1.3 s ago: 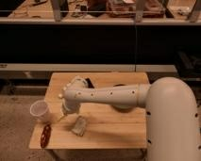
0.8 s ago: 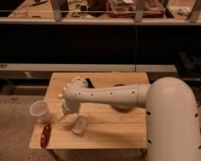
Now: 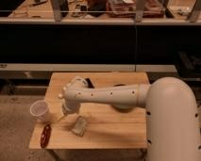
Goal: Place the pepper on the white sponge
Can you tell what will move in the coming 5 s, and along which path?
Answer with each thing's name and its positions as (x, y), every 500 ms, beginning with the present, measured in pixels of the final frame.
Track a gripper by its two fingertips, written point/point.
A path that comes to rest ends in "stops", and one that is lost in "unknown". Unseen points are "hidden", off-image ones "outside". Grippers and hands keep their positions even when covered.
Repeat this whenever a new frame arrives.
robot's right gripper: (74, 112)/(57, 120) (74, 112)/(57, 120) (74, 112)/(57, 120) (72, 114)/(54, 122) (59, 115)/(40, 125) (54, 114)/(35, 124) (57, 118)/(38, 129) (55, 124)/(35, 134) (52, 128)/(37, 135) (46, 131)/(42, 133) (46, 129)/(42, 131)

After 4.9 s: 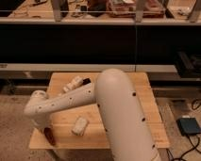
dark red pepper: (49, 136) (52, 131) (57, 126) (62, 126) (67, 122) (73, 118) (76, 121) (79, 124) (79, 124) (78, 124) (68, 127)
robot's right gripper: (46, 129)/(42, 132) (48, 124)/(44, 126) (54, 119)/(50, 120) (58, 119)/(54, 120) (64, 113)/(60, 114) (71, 110)/(68, 110) (78, 112)/(74, 112) (79, 116)/(74, 116) (85, 115)/(67, 117) (85, 114)/(64, 118) (87, 115)/(66, 118)

